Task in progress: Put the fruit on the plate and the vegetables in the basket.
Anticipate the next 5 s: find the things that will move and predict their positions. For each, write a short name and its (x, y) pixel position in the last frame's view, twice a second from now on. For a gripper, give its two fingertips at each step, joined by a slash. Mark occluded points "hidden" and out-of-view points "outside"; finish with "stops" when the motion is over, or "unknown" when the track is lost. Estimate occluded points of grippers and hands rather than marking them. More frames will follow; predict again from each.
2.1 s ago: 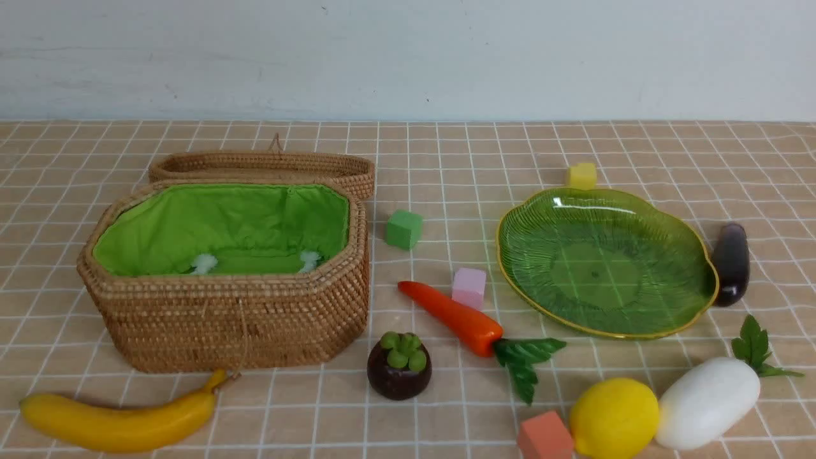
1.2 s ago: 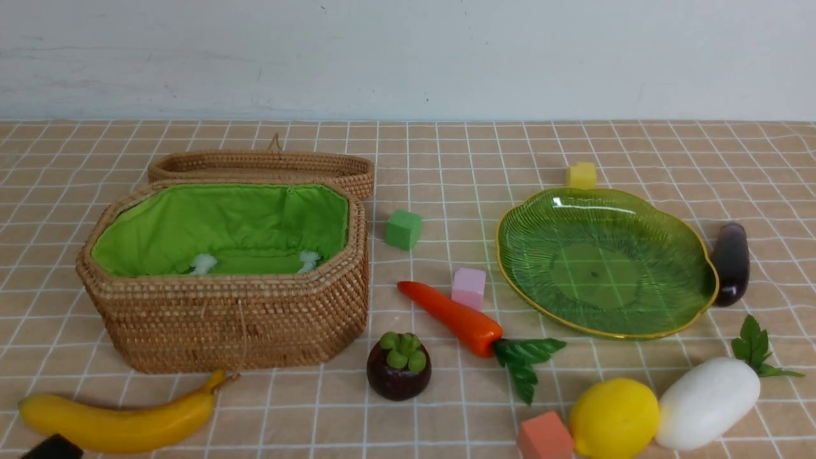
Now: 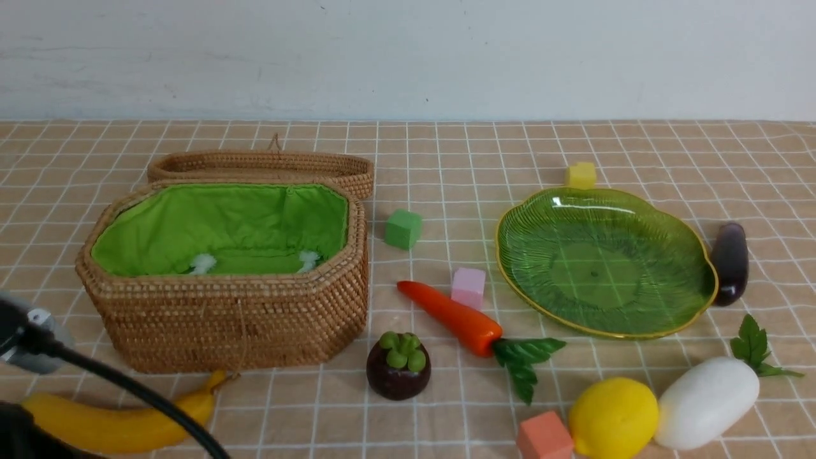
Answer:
yellow banana: (122, 423) (122, 423) (122, 423) (233, 372) (417, 288) (553, 260) (600, 282) (604, 293) stops
dark purple mangosteen: (399, 366) (399, 366) (399, 366) (399, 366) (399, 366) (399, 366) (399, 366) (399, 366) (399, 366) (384, 357) (500, 277)
robot's left gripper: outside (146, 428)/(146, 428) (141, 384)/(152, 441) (137, 425)/(138, 458) (332, 307)/(342, 353) (604, 250)/(615, 280) (625, 242)/(651, 295) (530, 190)/(530, 190) (413, 302)/(427, 370) (402, 337)/(408, 387) (506, 256)/(529, 306)

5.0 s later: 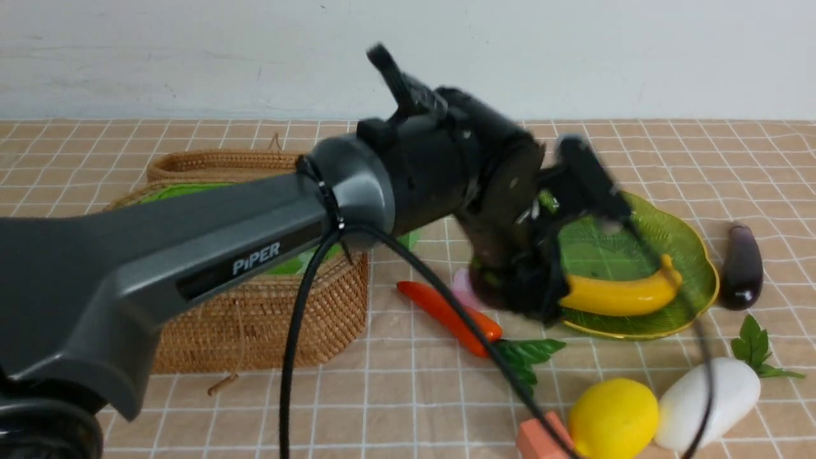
dark purple mangosteen: (500, 277) (576, 226) (552, 252) (543, 251) stops
orange carrot with leaves: (474, 331) (474, 331) (474, 331) (473, 333) (468, 335) (452, 302) (374, 181) (265, 273) stops
robot's left gripper: (506, 256)/(529, 306) (587, 212)/(618, 249) (573, 196)/(614, 236) (445, 311)/(442, 334) (490, 314)/(474, 358) (490, 331)/(479, 366) (320, 132)/(329, 174) (261, 162)/(285, 221) (236, 134)/(236, 134) (100, 395)/(100, 395) (113, 434)/(113, 434)
robot's right gripper: outside outside outside outside outside outside outside outside (743, 350)/(755, 345) (617, 397)/(626, 395) (583, 390)/(660, 405)

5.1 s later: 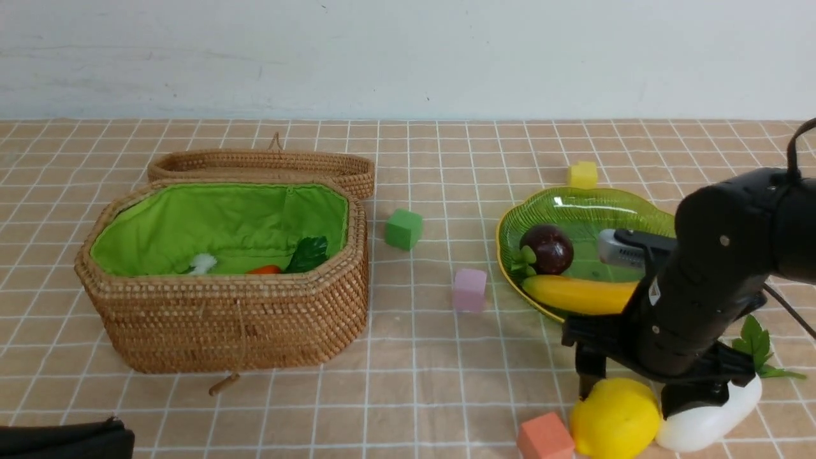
yellow lemon: (615, 419) (603, 425) (591, 430) (596, 432) (601, 355) (612, 243) (620, 230) (624, 229) (626, 231) (626, 231) hidden
white radish with leaves: (715, 395) (714, 396) (713, 396) (713, 397) (713, 397) (713, 397) (713, 397) (716, 402) (669, 358) (548, 238) (288, 210)
orange cube: (546, 439) (539, 443) (532, 447) stops
robot's left gripper: (120, 444)/(120, 444) outside outside outside (142, 393)/(142, 393) (135, 340)/(135, 340) (135, 340)/(135, 340) (140, 358)/(140, 358) (142, 367)/(142, 367) (140, 375)/(140, 375) (29, 303)/(30, 303)
robot's right gripper: (580, 390)/(657, 406) (549, 398)/(616, 419) (564, 382)/(637, 395) (550, 429)/(619, 441) (558, 345)/(623, 346) (582, 225)/(638, 231) (681, 229)/(735, 233) (704, 372)/(779, 408) (689, 418)/(753, 442) (497, 243)/(555, 232) (211, 197)/(249, 155)

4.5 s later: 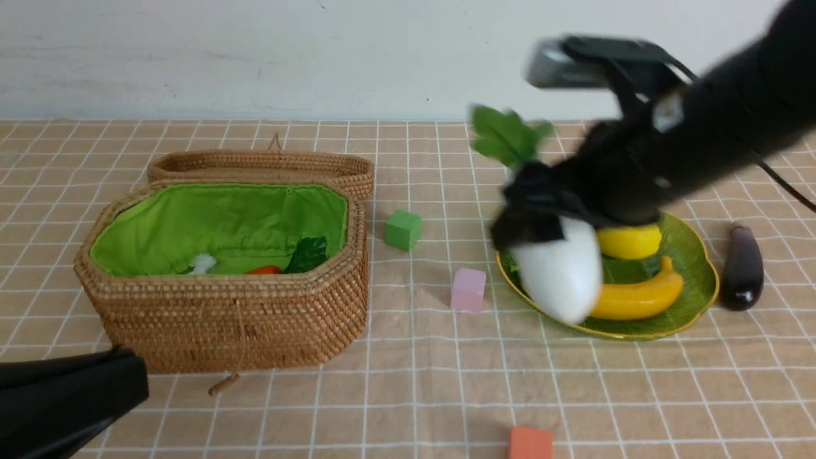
white radish with leaves: (548, 238) (288, 210) hidden hidden hidden hidden hidden hidden hidden hidden hidden
purple eggplant: (741, 269) (741, 269) (741, 269) (741, 269) (747, 267) (767, 245) (534, 179) (323, 187) (261, 242) stops
robot's left gripper: (140, 375)/(140, 375) (29, 303)/(30, 303) (31, 267)/(32, 267) (65, 285)/(65, 285) (87, 307)/(87, 307) (88, 328)/(88, 328) (67, 319)/(67, 319) (10, 290)/(11, 290) outside (26, 430)/(27, 430) (59, 455)/(60, 455)
robot's right gripper: (497, 243)/(555, 232) (211, 197)/(249, 155) (362, 86)/(395, 57) (787, 202)/outside (731, 259)/(778, 279) (736, 270)/(774, 283) (549, 154)/(584, 146) (228, 204)/(259, 170) (365, 213)/(402, 182) (751, 378)/(752, 377) outside

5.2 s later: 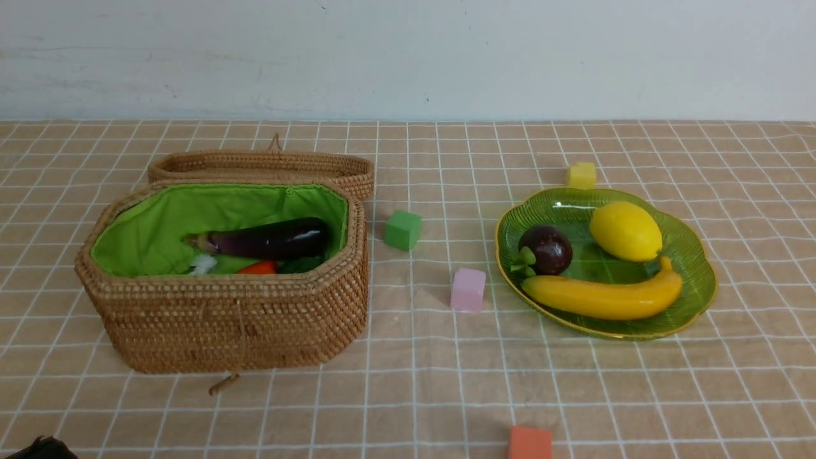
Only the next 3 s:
robot's left gripper: (61, 458)/(62, 458) (61, 458)/outside outside outside (14, 415)/(14, 415) outside outside

